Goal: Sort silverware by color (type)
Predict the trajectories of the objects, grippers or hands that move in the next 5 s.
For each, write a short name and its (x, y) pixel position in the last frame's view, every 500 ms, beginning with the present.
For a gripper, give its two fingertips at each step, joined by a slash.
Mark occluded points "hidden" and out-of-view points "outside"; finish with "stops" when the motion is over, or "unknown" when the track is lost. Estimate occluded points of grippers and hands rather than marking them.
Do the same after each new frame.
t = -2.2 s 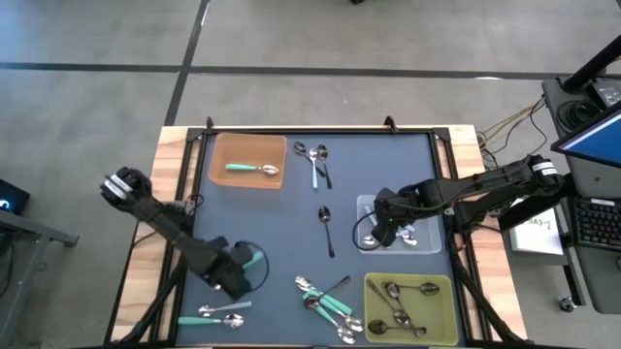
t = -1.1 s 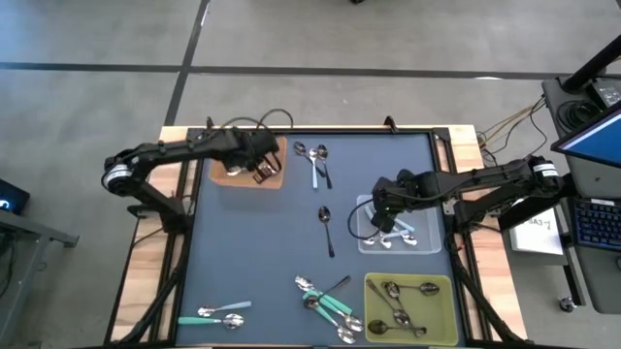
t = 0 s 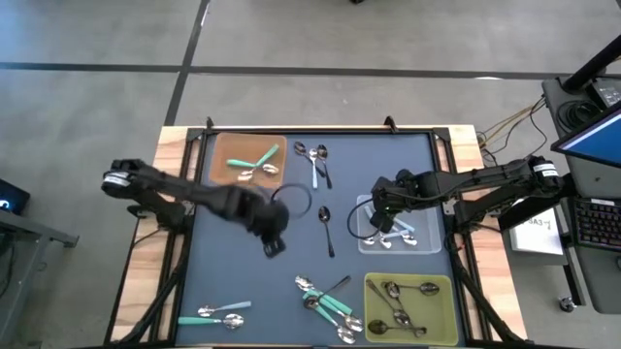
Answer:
light blue-handled spoon: (224, 307) (224, 307) (224, 307) (224, 307) (225, 307) (238, 293) hidden (326, 194) stops
robot's left gripper: (276, 233)/(277, 236) (242, 292)/(244, 295) (231, 300)/(234, 310) (235, 297)/(236, 306) (237, 299)/(237, 301) (264, 264)/(265, 265) (308, 212)/(309, 212) (324, 185)/(325, 186) (334, 186)/(335, 186) stops
robot's right gripper: (377, 206)/(383, 197) (377, 206)/(383, 197) (377, 206)/(383, 197) (375, 206)/(381, 197) (375, 206)/(381, 197) (365, 205)/(371, 196) (352, 200)/(359, 193) (338, 196)/(346, 193) (330, 198)/(337, 195) (331, 202)/(334, 200) (330, 203)/(330, 203)

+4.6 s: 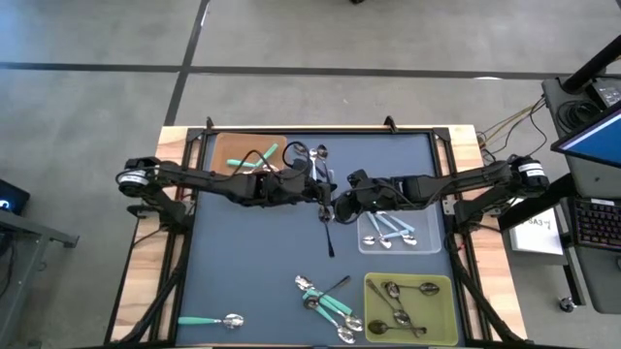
light blue-handled spoon: (328, 193) (335, 192) (362, 196) (386, 221) (389, 220) (392, 218) stops
robot's left gripper: (335, 186)/(336, 186) (336, 190)/(338, 191) (336, 196)/(337, 197) (335, 199)/(337, 200) (326, 208)/(328, 210) (320, 223)/(321, 225) (288, 274)/(289, 277) (253, 317)/(254, 320) (226, 323)/(226, 326) (222, 322)/(221, 327) (222, 319)/(221, 327)
robot's right gripper: (331, 202)/(333, 201) (331, 203)/(331, 203) (360, 199)/(360, 199) (403, 223)/(403, 223) (404, 227)/(404, 226) (402, 232)/(407, 225) (402, 232)/(406, 224) (400, 232)/(402, 225) (395, 233)/(398, 225) (386, 233)/(390, 227) (385, 233)/(389, 227)

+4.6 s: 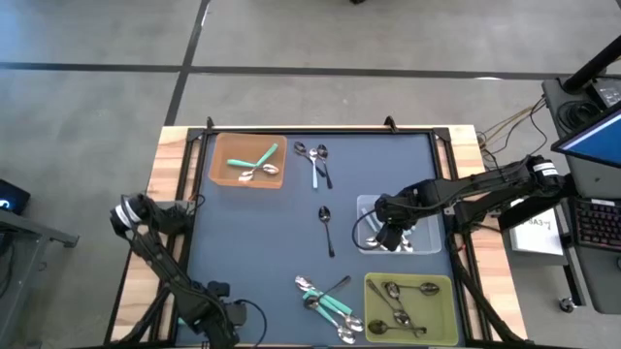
teal-handled spoon: (211, 321) hidden hidden hidden hidden (256, 268) hidden (246, 157) (245, 163) (244, 166) hidden
robot's left gripper: (221, 321)/(221, 326) (222, 319)/(221, 327) (227, 319)/(226, 329) (228, 314)/(228, 324) (232, 315)/(233, 316) (269, 269)/(269, 269) (285, 200)/(285, 200) (259, 152)/(259, 152) (253, 148)/(255, 151) (281, 176)/(282, 180) (268, 212)/(269, 217)
robot's right gripper: (386, 233)/(390, 227) (385, 233)/(389, 227) (384, 233)/(387, 227) (383, 232)/(387, 225) (383, 232)/(387, 225) (384, 231)/(386, 224) (382, 220)/(385, 213) (379, 209)/(383, 203) (379, 203)/(384, 198) (378, 202)/(384, 198) (360, 223)/(364, 217)

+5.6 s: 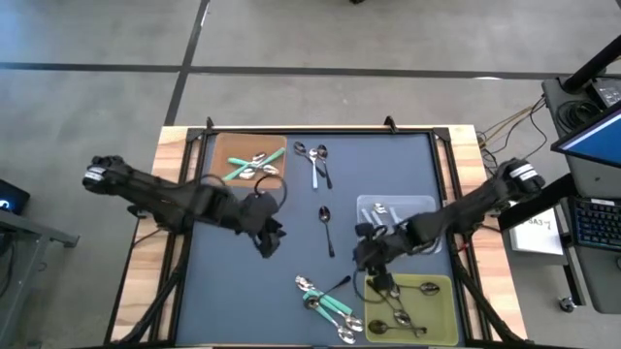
black spoon: (326, 293) (327, 292) (327, 291) (329, 289) (331, 280) (375, 294) (388, 297) stops
robot's left gripper: (282, 227)/(286, 233) (278, 238)/(282, 245) (273, 241)/(276, 247) (270, 238)/(273, 245) (264, 226)/(267, 232) (261, 223)/(264, 230) (265, 222)/(269, 229) (266, 223)/(269, 229) (261, 225)/(265, 232) (255, 225)/(257, 232) (249, 221)/(251, 228)
robot's right gripper: (356, 269)/(353, 261) (343, 284)/(340, 276) (338, 291)/(334, 284) (335, 287)/(335, 286) (336, 283)/(336, 282) (389, 296)/(389, 296) (407, 301)/(407, 296) (369, 260)/(371, 255) (334, 285)/(336, 280) (328, 305)/(330, 300) (329, 295)/(331, 289)

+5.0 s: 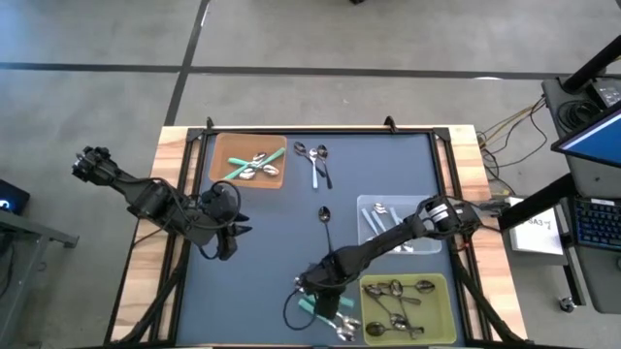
teal-handled spoon: (324, 293) (324, 290) (323, 281) (319, 247) (312, 210) (300, 187) (294, 180) (291, 176) (288, 173) hidden hidden
robot's left gripper: (249, 221)/(251, 228) (249, 220)/(251, 228) (251, 213)/(254, 220) (257, 217)/(262, 223) (282, 208)/(290, 214) (284, 181)/(297, 188) (285, 172)/(298, 179) (287, 165)/(298, 169) (296, 164)/(297, 165) (288, 155)/(288, 155) (246, 133)/(247, 133)
robot's right gripper: (329, 295)/(331, 289) (328, 289)/(329, 285) (328, 282)/(329, 281) (326, 248)/(327, 246) (319, 207)/(319, 204) (304, 187)/(305, 185) (299, 179)/(300, 177) (295, 177)/(296, 175) (296, 176)/(297, 174) (310, 179)/(313, 168) (336, 176)/(342, 163)

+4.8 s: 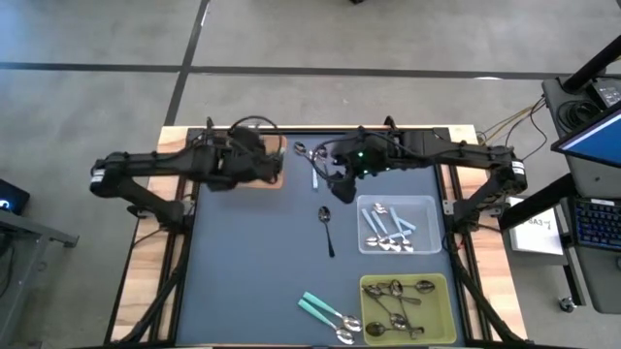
robot's left gripper: (262, 138)/(263, 138) (240, 144)/(241, 145) (244, 157)/(248, 162) (300, 206)/(303, 211) (277, 231)/(282, 237) (275, 233)/(280, 241) (248, 220)/(252, 230) (238, 221)/(242, 231) stops
robot's right gripper: (328, 177)/(333, 164) (339, 173)/(344, 161) (342, 176)/(349, 164) (351, 207)/(358, 196) (334, 222)/(343, 215) (327, 227)/(337, 222) (322, 233)/(333, 228) (330, 232)/(334, 231) (331, 236)/(334, 234) stops

